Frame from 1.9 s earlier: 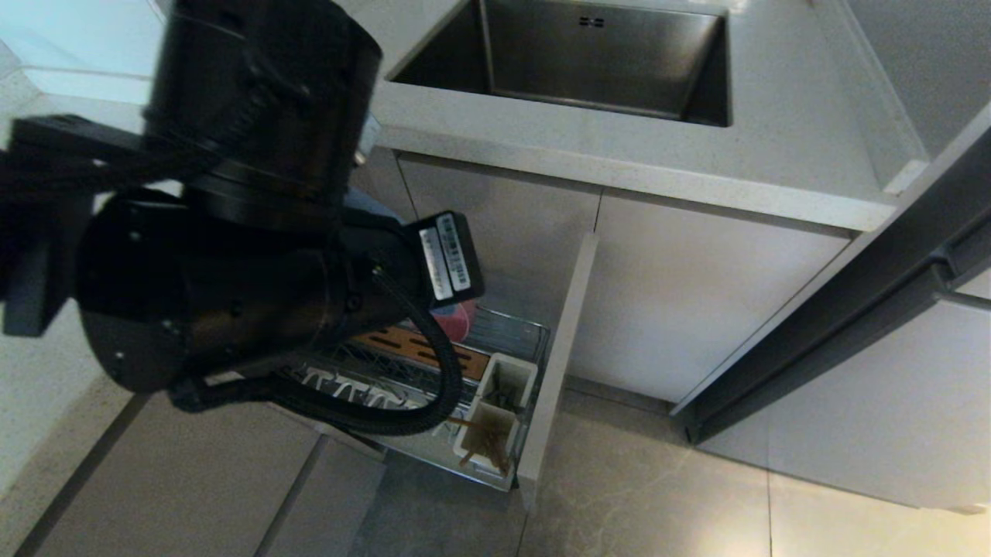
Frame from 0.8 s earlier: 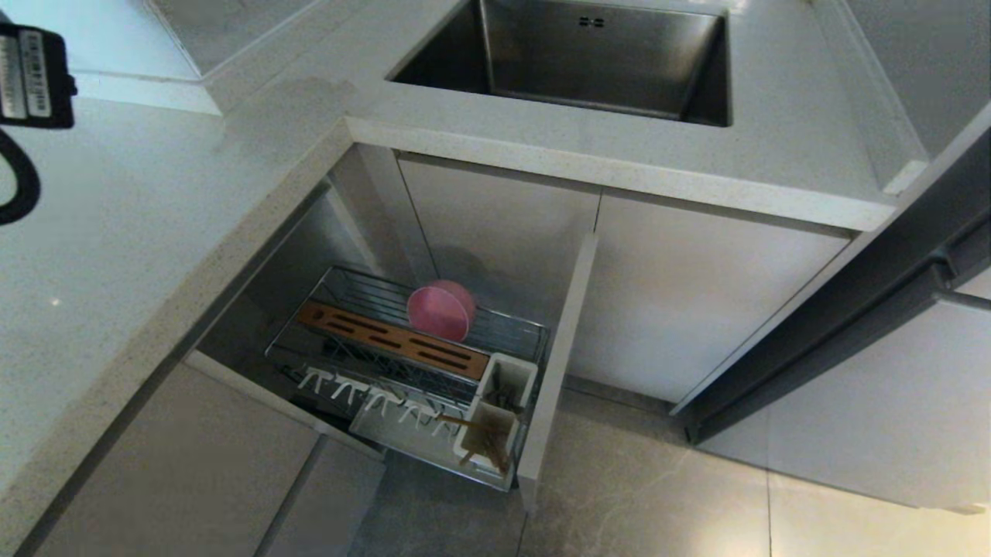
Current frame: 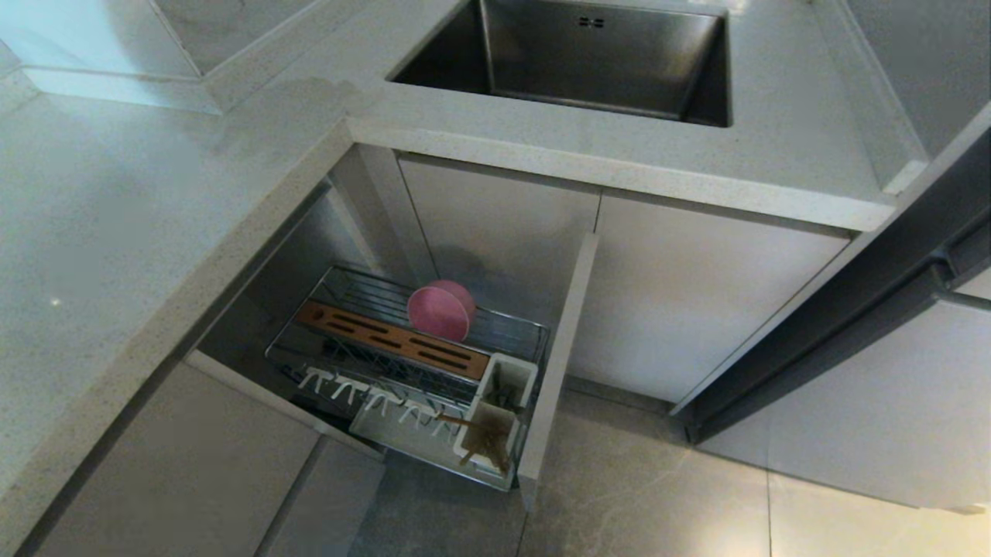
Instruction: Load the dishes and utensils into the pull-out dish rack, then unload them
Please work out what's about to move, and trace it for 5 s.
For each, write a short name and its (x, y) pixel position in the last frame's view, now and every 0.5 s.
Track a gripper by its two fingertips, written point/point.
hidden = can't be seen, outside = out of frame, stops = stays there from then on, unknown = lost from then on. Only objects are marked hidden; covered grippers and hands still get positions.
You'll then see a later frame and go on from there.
robot's left gripper: outside outside (24, 331)/(28, 332) (46, 308)/(49, 309) (31, 286)/(77, 298) (3, 262)/(100, 283) outside/(95, 239) outside/(105, 200) (95, 265)/(154, 184) (178, 264)/(237, 156) (282, 303)/(345, 220)

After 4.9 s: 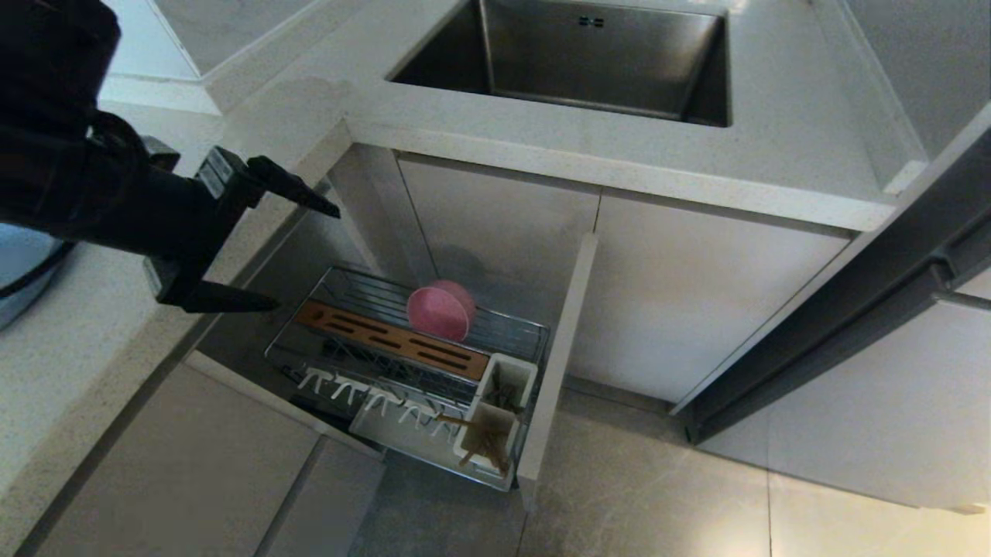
robot's left gripper: (273, 298)/(337, 213) (330, 331)/(388, 263) (369, 332)/(418, 273) (398, 325)/(445, 271) (410, 329)/(457, 278) (420, 323)/(465, 276) (431, 317)/(475, 272) (431, 318)/(476, 275) (431, 320)/(474, 281) (447, 305)/(460, 294) (451, 297)/(452, 296)

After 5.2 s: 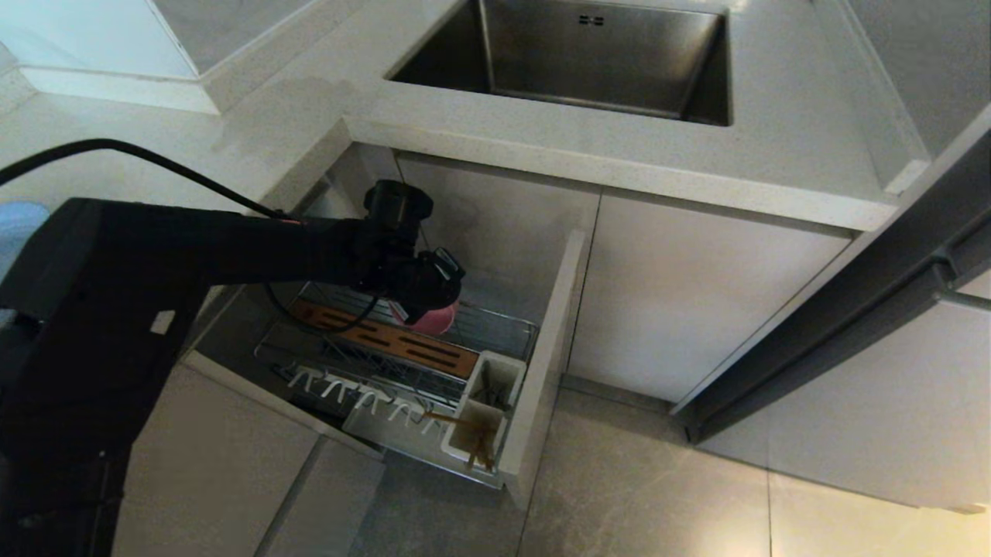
pink bowl: (424, 305) (427, 291) (419, 251) (395, 203) hidden hidden hidden (36, 237) (32, 215) (55, 190) (79, 178)
robot's left gripper: (452, 294)/(453, 293) (462, 269)/(463, 267) (468, 233)/(469, 231) (374, 101)/(376, 99) (81, 4)/(83, 3) outside outside (59, 250)/(61, 251) (52, 241)/(55, 242) (82, 221)/(84, 222) (115, 209)/(117, 210)

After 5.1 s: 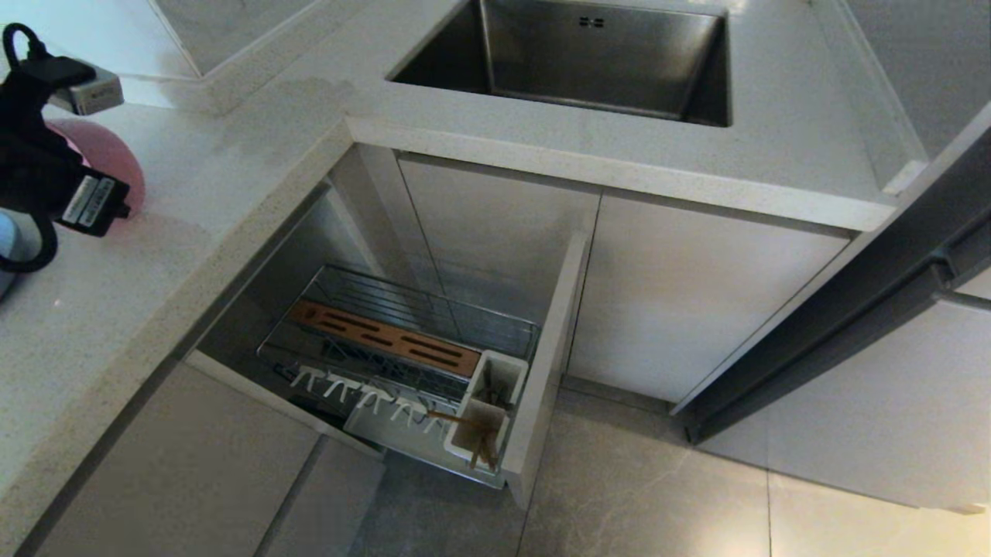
pink bowl: (82, 176) (63, 142) (43, 108) (17, 162) (45, 178) (68, 184) (80, 193) (85, 197) (77, 176) (83, 181) (98, 198)
robot's left gripper: (116, 209)/(118, 210) (122, 174)/(124, 175) (69, 159)/(71, 161) (13, 216)/(14, 219) (40, 228)/(41, 230) (51, 234)/(52, 236) (66, 258)/(66, 260) (72, 249)/(72, 251) (71, 224)/(71, 226) (54, 215)/(60, 232) (43, 195)/(71, 261)

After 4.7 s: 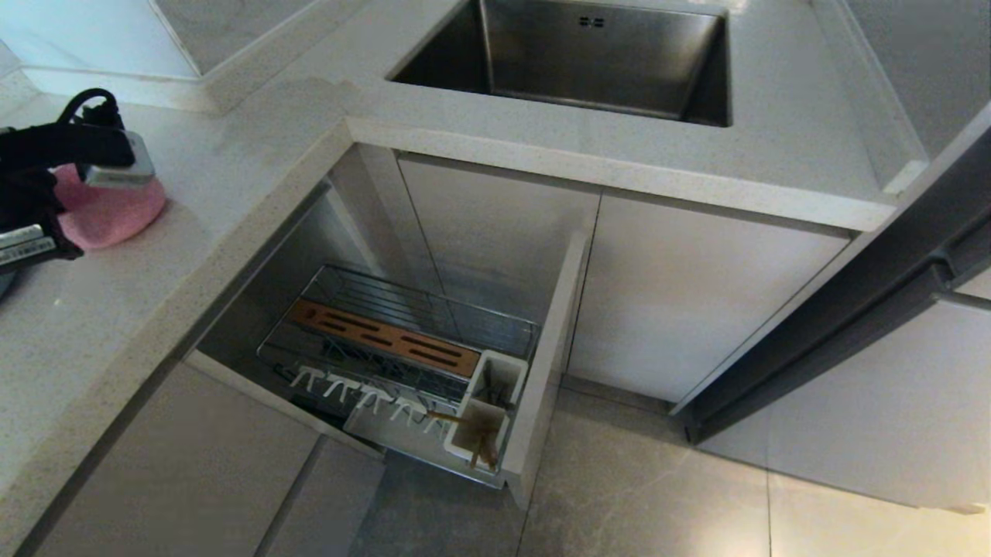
robot's left gripper: (49, 211)/(63, 249) (41, 178)/(83, 251) (1, 124)/(72, 217) outside/(5, 160) outside outside outside (96, 366)/(97, 365) (231, 394)/(233, 393) (351, 375)/(353, 374) (401, 373)/(403, 372)

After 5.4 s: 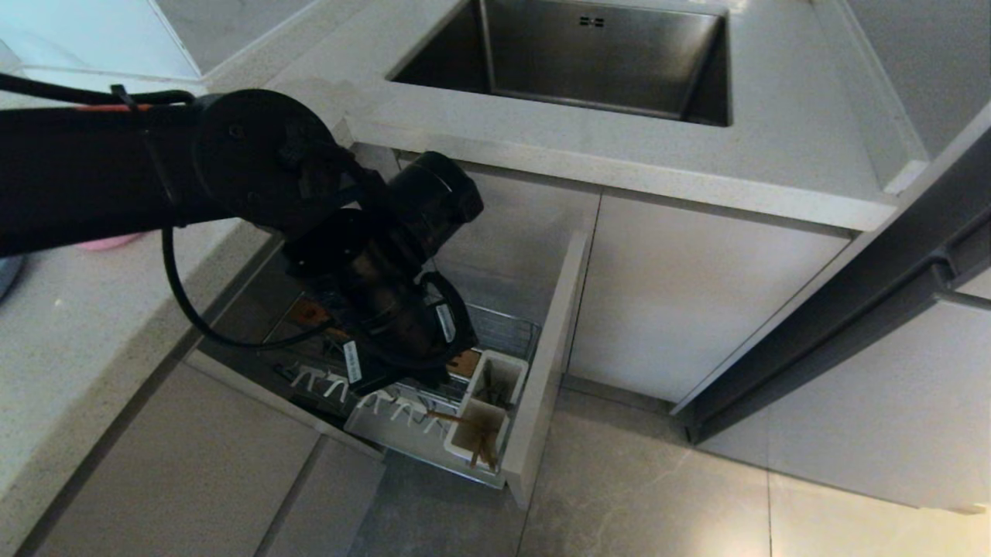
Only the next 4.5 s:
robot's left gripper: (442, 378)/(444, 377) (457, 376)/(459, 375) (455, 372)/(457, 371) (456, 373)/(458, 372) (455, 374)/(456, 373) (440, 362)/(442, 361) (401, 320)/(403, 319) (385, 318)/(387, 317) (378, 324)/(380, 323) (401, 344)/(404, 343)

